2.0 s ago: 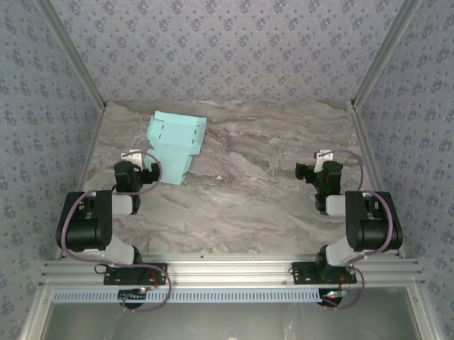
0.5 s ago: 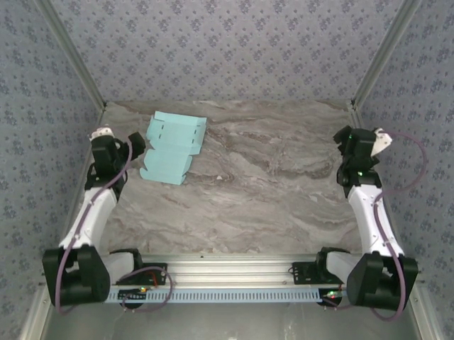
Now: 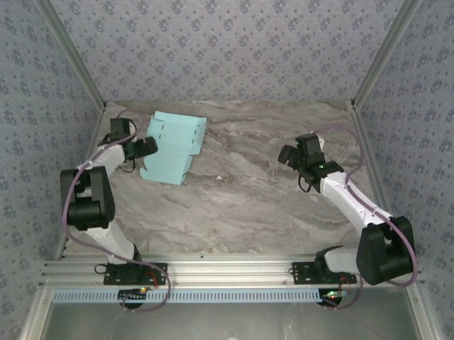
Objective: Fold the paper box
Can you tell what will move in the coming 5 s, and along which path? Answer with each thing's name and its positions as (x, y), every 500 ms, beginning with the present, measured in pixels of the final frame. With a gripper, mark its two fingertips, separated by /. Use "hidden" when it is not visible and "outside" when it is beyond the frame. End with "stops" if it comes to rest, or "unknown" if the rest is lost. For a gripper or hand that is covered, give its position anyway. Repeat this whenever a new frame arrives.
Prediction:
light blue paper box: (173, 147) (179, 144) (216, 153) (234, 157) (239, 158) (245, 155) (247, 154) (247, 156) (245, 160) (248, 160) (253, 162)
robot's left gripper: (131, 154)/(152, 147) (158, 159)/(158, 159) (188, 164)/(188, 164) (207, 168)/(208, 168) (213, 168)/(213, 168) (209, 159)/(224, 161) (187, 141)/(208, 139) (200, 154)/(219, 152) (209, 156)/(213, 156) (216, 163)/(216, 163) (217, 163)/(218, 163)
robot's right gripper: (286, 153)/(308, 163) (278, 152)/(299, 161) (267, 152)/(288, 160) (269, 152)/(286, 160) (268, 151)/(278, 157) (278, 155)/(278, 155) (279, 138)/(279, 138) (277, 141)/(277, 141) (273, 141)/(273, 141) (262, 148)/(277, 146) (231, 173)/(243, 169)

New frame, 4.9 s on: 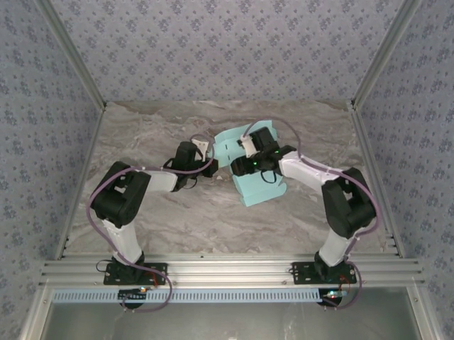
light blue paper box: (253, 161) (254, 164) (256, 173) (258, 174) (260, 172) (270, 176) (266, 172) (263, 169) (264, 173) stops
robot's left gripper: (217, 163)/(218, 163) (218, 165)/(218, 165) (221, 168)/(222, 168) (224, 169)/(224, 169) (216, 166)/(228, 170) (204, 163)/(223, 173) (209, 168)/(226, 179) (224, 168)/(234, 176) (231, 166)/(239, 173) (226, 177)/(235, 186) (234, 175)/(238, 179)
robot's right gripper: (234, 167)/(246, 164) (236, 166)/(247, 164) (241, 147)/(253, 155) (241, 131)/(247, 148) (246, 144)/(246, 145) (249, 153)/(249, 154) (245, 152)/(245, 152) (245, 151)/(245, 151) (241, 157)/(241, 157) (244, 154)/(244, 155) (244, 154)/(245, 154)

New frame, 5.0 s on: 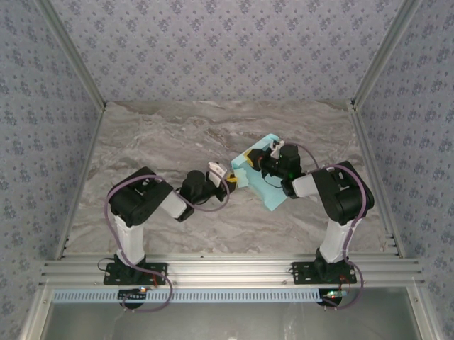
light blue paper box: (267, 172) (265, 173) (265, 174) (266, 180) (266, 187) (267, 189) (266, 184) (261, 172) (259, 173) stops
robot's left gripper: (234, 175)/(237, 179) (234, 171)/(240, 176) (228, 166)/(242, 176) (224, 168)/(239, 182) (226, 169)/(240, 182) (229, 171)/(243, 182) (227, 171)/(241, 183) (220, 170)/(235, 181) (224, 164)/(233, 170) (224, 167)/(234, 175) (226, 171)/(234, 177)
robot's right gripper: (244, 154)/(244, 154) (245, 154)/(245, 154) (244, 155)/(244, 155) (240, 160)/(240, 160) (236, 164)/(236, 164) (240, 167)/(240, 167) (245, 161)/(245, 161) (242, 150)/(242, 150) (238, 152)/(238, 152) stops

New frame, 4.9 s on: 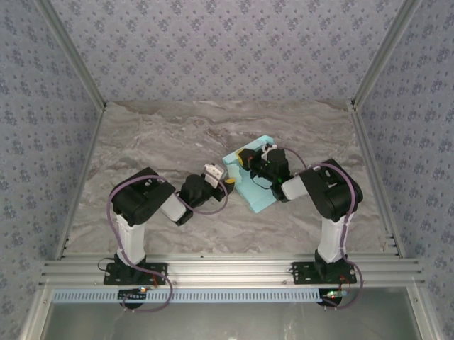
light blue paper box: (258, 174) (255, 173) (253, 177) (248, 177) (243, 176) (238, 176) (236, 176) (235, 177) (234, 178) (233, 181) (231, 182)
robot's left gripper: (226, 172)/(234, 179) (223, 166)/(233, 172) (224, 162)/(233, 166) (223, 164)/(231, 168) (221, 163)/(227, 165) (210, 157)/(214, 159) (212, 133)/(215, 135) (225, 150)/(228, 154) (225, 152)/(227, 156) (222, 152)/(227, 159) (211, 156)/(219, 165)
robot's right gripper: (236, 153)/(236, 153) (237, 153)/(237, 153) (235, 157)/(235, 157) (237, 160)/(237, 160) (244, 161)/(245, 170) (283, 133)/(293, 142) (271, 133)/(284, 137) (250, 150)/(265, 141) (242, 161)/(248, 149) (242, 163)/(244, 157) (239, 163)/(242, 157)

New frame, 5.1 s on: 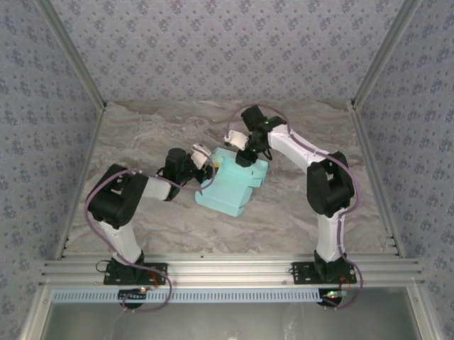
light blue paper box: (231, 181) (229, 181) (228, 184) (227, 189) (225, 194) (226, 195) (227, 196) (227, 196) (226, 196) (225, 197) (223, 197)
robot's left gripper: (210, 157)/(218, 164) (216, 153)/(219, 155) (220, 154)/(223, 157) (211, 165)/(217, 170) (208, 172)/(213, 175) (213, 172)/(217, 174) (217, 170)/(218, 171) (215, 169)/(218, 171) (210, 165)/(219, 169) (213, 167)/(214, 168) (208, 164)/(215, 167)
robot's right gripper: (239, 162)/(242, 156) (239, 163)/(243, 158) (241, 167)/(245, 162) (234, 174)/(238, 168) (232, 178)/(236, 172) (234, 182)/(238, 176) (235, 182)/(239, 176) (234, 182)/(238, 176) stops

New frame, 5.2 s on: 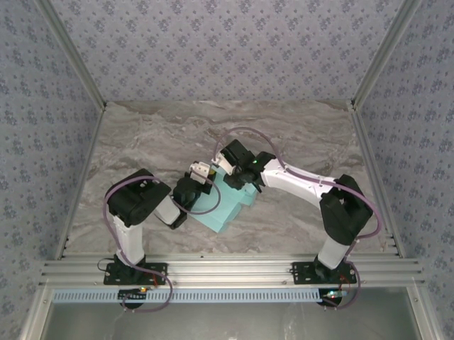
light blue paper box: (222, 198) (224, 195) (227, 193) (231, 192) (233, 195) (233, 195) (233, 195) (233, 195) (233, 196) stops
robot's left gripper: (205, 164)/(213, 168) (204, 163)/(214, 168) (199, 157)/(210, 162) (189, 147)/(200, 151) (199, 154)/(207, 159) (202, 146)/(211, 146) (208, 160)/(218, 158) (209, 163)/(219, 160) (211, 161)/(223, 164) (211, 163)/(221, 171) (207, 156)/(218, 165)
robot's right gripper: (231, 179)/(234, 174) (241, 177)/(245, 173) (243, 178)/(249, 172) (244, 176)/(250, 169) (243, 178)/(246, 168) (242, 171)/(248, 159) (273, 170)/(285, 173) (268, 184)/(277, 187) (271, 182)/(280, 185) (276, 176)/(286, 179) (278, 177)/(288, 180)

